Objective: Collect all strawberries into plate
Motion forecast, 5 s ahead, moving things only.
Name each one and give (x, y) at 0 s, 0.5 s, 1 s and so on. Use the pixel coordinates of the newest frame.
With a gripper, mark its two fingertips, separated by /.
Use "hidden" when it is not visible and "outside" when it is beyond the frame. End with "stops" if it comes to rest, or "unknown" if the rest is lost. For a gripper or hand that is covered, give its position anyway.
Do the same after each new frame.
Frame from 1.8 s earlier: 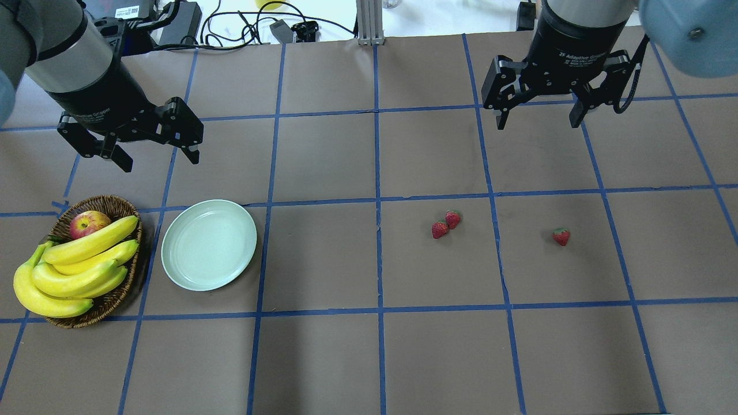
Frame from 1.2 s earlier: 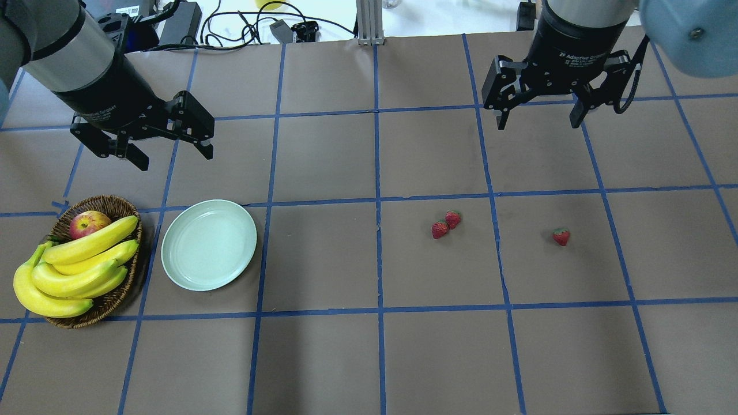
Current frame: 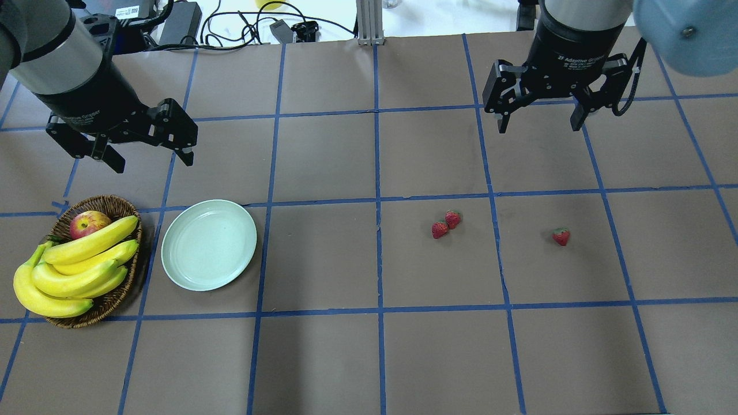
red strawberry: (439, 229) (439, 229) (439, 229) (439, 229) (439, 229) (439, 229) (439, 229) (439, 229) (439, 229) (437, 228) (418, 217)
robot's left gripper: (127, 169)/(190, 161) (126, 172)/(189, 164) (127, 176)/(189, 167) (128, 178)/(191, 169) (140, 180)/(202, 172) (151, 184)/(213, 177) (152, 184)/(214, 179) (151, 186)/(213, 180) (155, 192)/(216, 186) stops
robot's right gripper: (509, 133)/(577, 132) (508, 131)/(576, 131) (510, 131)/(578, 130) (501, 137)/(565, 137) (457, 151)/(511, 157) (403, 188)/(447, 200) (404, 222)/(442, 233) (420, 227)/(454, 238) (433, 232)/(455, 239) (436, 227)/(449, 231) (426, 215)/(440, 220)

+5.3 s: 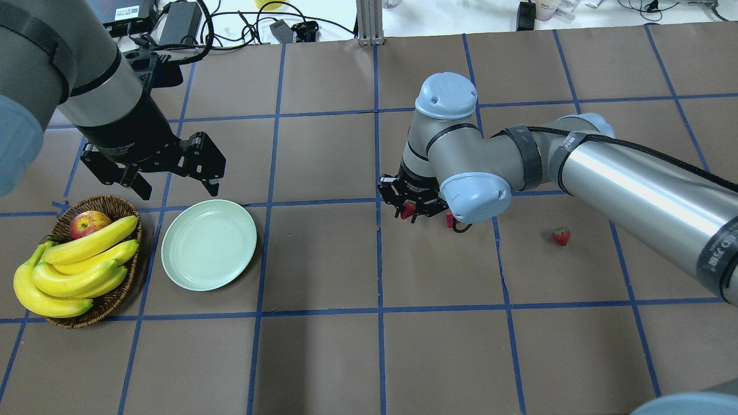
red strawberry: (407, 211) (356, 219) (324, 230) (323, 236) stops
red strawberry: (453, 219) hidden (453, 219) (453, 219) (453, 219) (453, 219) (453, 219) (439, 221) (415, 223) (392, 226) (358, 238)
robot's right gripper: (402, 214)/(416, 219) (347, 223)/(361, 227) (319, 232)/(332, 235) (316, 235)/(340, 240) (322, 219)/(364, 225) (387, 190)/(429, 191) (438, 208)/(479, 208) (446, 224)/(472, 224) (446, 217)/(460, 218) (409, 217)/(422, 220) (350, 242)/(364, 245)

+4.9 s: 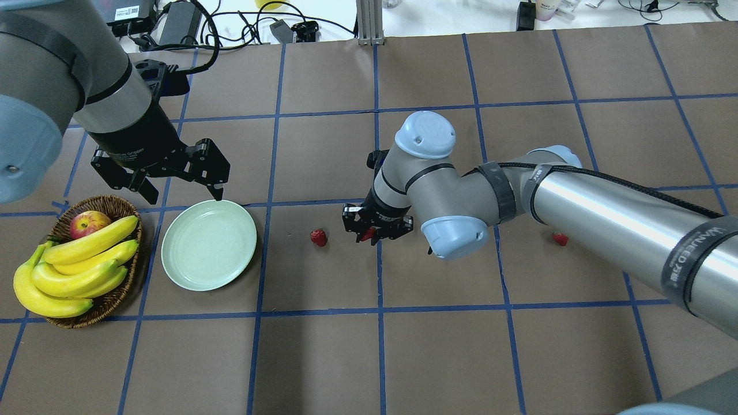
red strawberry: (367, 234) (343, 245) stops
robot's left gripper: (160, 200)/(219, 195) (160, 200)/(219, 195) (159, 200)/(218, 195) (159, 200)/(218, 195) (159, 198)/(218, 193) (160, 199)/(218, 194) (160, 199)/(219, 194) (165, 199)/(223, 193) (227, 215)/(277, 206) (264, 218)/(309, 211) (281, 227)/(323, 221)
robot's right gripper: (363, 236)/(376, 239) (337, 247)/(351, 250) (332, 241)/(360, 248) (354, 217)/(397, 225) (412, 186)/(463, 192) (457, 145)/(520, 146) (503, 117)/(570, 117) (531, 139)/(593, 138) (556, 188)/(607, 189) (543, 229)/(586, 228) (540, 238)/(578, 237)

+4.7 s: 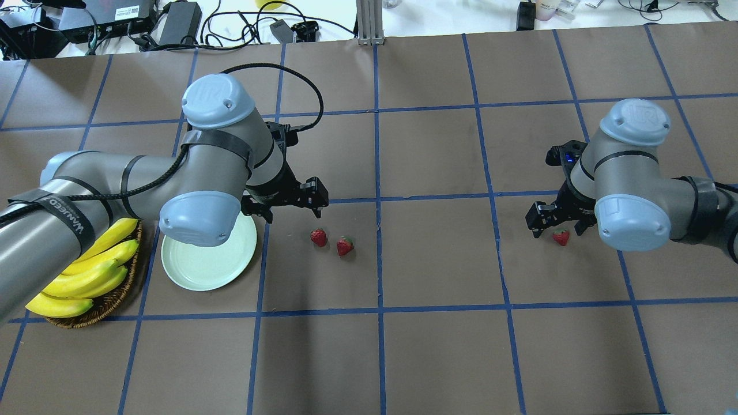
red strawberry: (319, 237) (319, 237) (319, 238) (317, 238) (308, 231) (278, 204) (247, 204) (192, 208) (191, 223) (201, 258) (208, 277)
red strawberry: (560, 236) (560, 236) (560, 236) (557, 236) (532, 223) (444, 213) (401, 217) (324, 226) (327, 239) stops
robot's left gripper: (274, 221)/(318, 214) (286, 230)/(326, 225) (295, 240)/(329, 235) (298, 245)/(329, 240) (305, 237)/(319, 235) (270, 210)/(285, 207) (207, 199)/(222, 197) (186, 217)/(202, 214) (184, 230)/(201, 226) (165, 240)/(203, 231) (182, 216)/(224, 203)
robot's right gripper: (540, 235)/(581, 234) (541, 239)/(579, 238) (547, 242)/(579, 240) (556, 243)/(571, 242) (526, 226)/(541, 226) (433, 216)/(448, 219) (363, 221)/(377, 226) (318, 226)/(332, 230) (320, 233)/(340, 240) (312, 218)/(344, 228) (336, 164)/(374, 174)

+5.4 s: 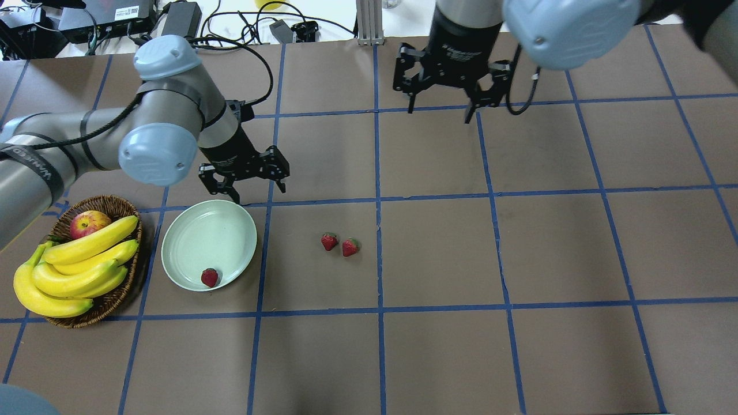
red strawberry: (330, 241) (330, 241) (330, 241) (330, 242) (328, 243) (325, 243) hidden (325, 226) stops
robot's left gripper: (236, 203)/(277, 191) (293, 215)/(334, 207) (305, 241)/(342, 235) (313, 250)/(338, 245) (315, 253)/(338, 249) (321, 252)/(334, 250) (327, 240)/(328, 240) (325, 227)/(330, 226) (310, 226)/(344, 217) (312, 235)/(344, 227) (320, 240)/(336, 236)
robot's right gripper: (415, 113)/(466, 123) (504, 117)/(576, 118) (514, 135)/(587, 133) (509, 115)/(581, 113) stops

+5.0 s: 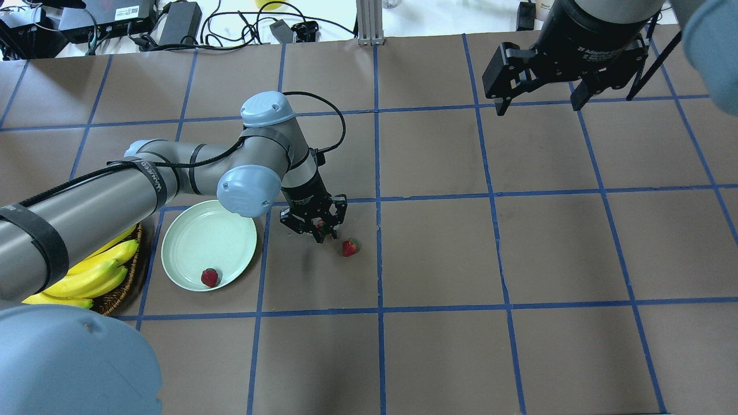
red strawberry: (323, 228) (321, 225) (318, 222) (317, 219) (317, 219) (317, 219) (317, 219) (318, 218) (306, 212) (282, 202) (237, 206)
robot's left gripper: (320, 240)/(336, 236) (328, 236)/(331, 235) (327, 231)/(328, 230) (311, 223)/(338, 214) (301, 228)/(337, 217) (306, 233)/(334, 224) (309, 234)/(332, 227) (319, 230)/(328, 227) (315, 224)/(323, 221) (272, 214)/(280, 211) (208, 229)/(217, 227)

